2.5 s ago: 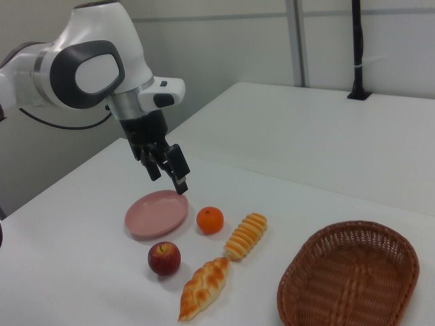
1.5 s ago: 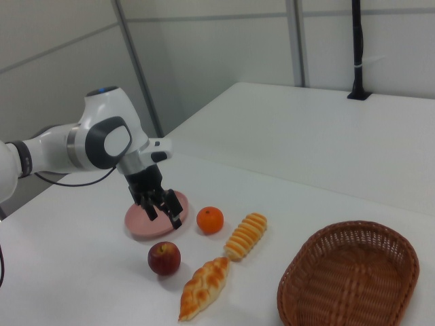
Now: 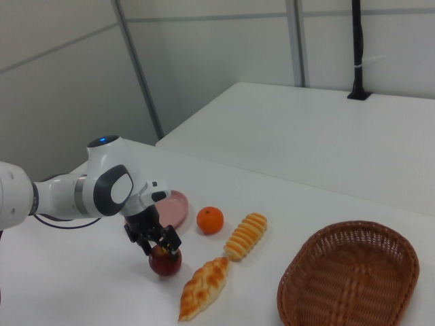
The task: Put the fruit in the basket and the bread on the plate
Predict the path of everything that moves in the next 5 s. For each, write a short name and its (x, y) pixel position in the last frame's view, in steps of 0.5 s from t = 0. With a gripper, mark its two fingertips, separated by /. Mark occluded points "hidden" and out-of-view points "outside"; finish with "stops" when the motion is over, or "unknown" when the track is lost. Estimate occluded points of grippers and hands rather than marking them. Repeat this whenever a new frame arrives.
red apple: (165, 259) (189, 232) (227, 216) (317, 242) (332, 262) (346, 283) (349, 287) stops
ridged bread roll: (246, 236) (246, 236) (246, 236) (246, 236) (246, 236) (246, 236) (246, 236) (246, 236) (244, 234) (227, 217) (209, 200)
gripper: (175, 259)/(150, 253) (180, 259)/(158, 255) (236, 210)/(215, 198) (329, 255)/(302, 235) (362, 305)/(334, 283) (358, 289)/(327, 267) (281, 230)/(254, 214) (245, 241)/(221, 227) (252, 248)/(230, 236) (251, 241)/(241, 235) (222, 207)/(218, 205)

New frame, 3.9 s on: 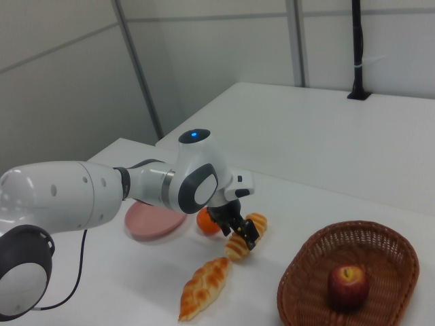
ridged bread roll: (246, 236) (229, 219) (212, 202) (185, 198) (150, 203) (150, 208) stops
gripper: (251, 248)/(228, 235) (251, 244)/(239, 238) (233, 212)/(229, 209) (172, 200)/(169, 197) (148, 208)/(145, 207) (148, 209)/(142, 206) (151, 207)/(136, 200) (173, 189)/(157, 179) (205, 203)/(185, 193) (216, 226)/(195, 216) (218, 223)/(197, 214)

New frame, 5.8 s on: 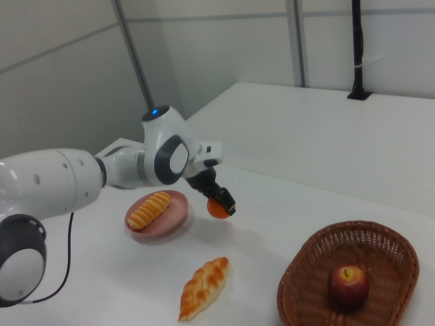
orange: (220, 205) (265, 222) (310, 239) (336, 251) (338, 257) stops
braided bread loaf: (204, 288) (204, 288) (204, 288) (204, 288) (204, 288) (204, 288) (204, 288) (204, 288) (205, 288) (208, 289) (197, 265)
gripper: (232, 213)/(216, 204) (288, 219)/(268, 206) (349, 242)/(324, 227) (356, 254)/(327, 236) (296, 229)/(268, 214) (209, 234)/(182, 224) (206, 273)/(180, 262) (219, 280)/(193, 267) (218, 292)/(191, 282) (214, 294)/(199, 287) (212, 259)/(207, 256)

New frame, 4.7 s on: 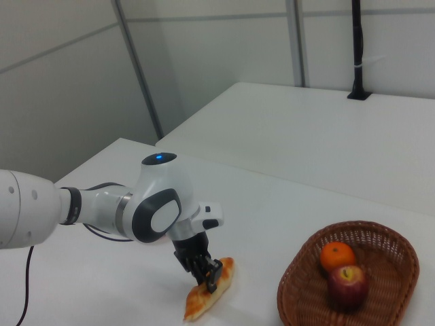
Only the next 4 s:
braided bread loaf: (209, 289) (190, 252) (171, 214) (167, 208) (166, 211) stops
gripper: (212, 291)/(203, 286) (206, 235)/(201, 232) (171, 208)/(167, 205) (163, 217)/(161, 215) (171, 207)/(160, 200) (163, 194)/(144, 185) (184, 203)/(160, 191) (194, 216)/(169, 202) (192, 214)/(167, 200)

